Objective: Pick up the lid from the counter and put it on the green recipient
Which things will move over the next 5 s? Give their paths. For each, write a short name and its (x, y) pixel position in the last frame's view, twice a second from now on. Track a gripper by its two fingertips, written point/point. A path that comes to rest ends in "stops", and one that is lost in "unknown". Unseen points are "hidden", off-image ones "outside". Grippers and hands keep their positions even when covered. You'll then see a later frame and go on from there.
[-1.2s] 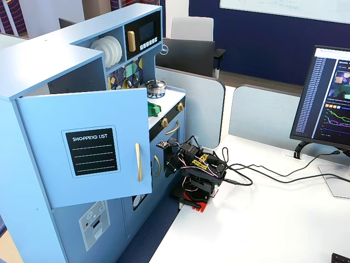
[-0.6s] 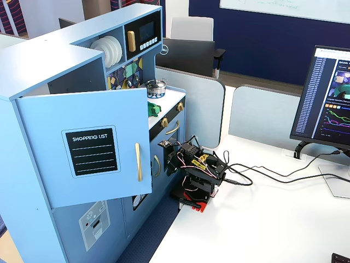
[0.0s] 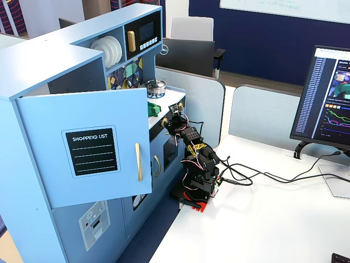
green lid: (150, 108) (150, 108) (150, 108) (150, 108) (148, 108) (145, 94) hidden hidden hidden hidden hidden
black robot gripper: (165, 134)/(167, 132) (155, 120)/(161, 118) (150, 118)/(159, 115) (146, 113)/(155, 109) (148, 111)/(153, 108) (149, 97)/(152, 95) (145, 97)/(148, 95) (140, 101)/(143, 99) (136, 104)/(139, 101) (132, 105)/(136, 102) (130, 107)/(139, 102)

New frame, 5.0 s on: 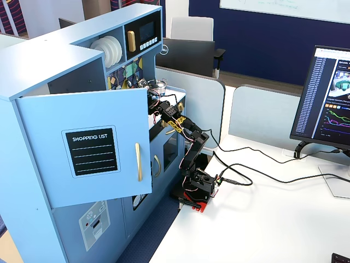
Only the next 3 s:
black robot gripper: (130, 107)/(139, 102) (130, 105)/(139, 101) (144, 117)/(151, 114) (158, 152)/(162, 150) (165, 176)/(166, 176) stops

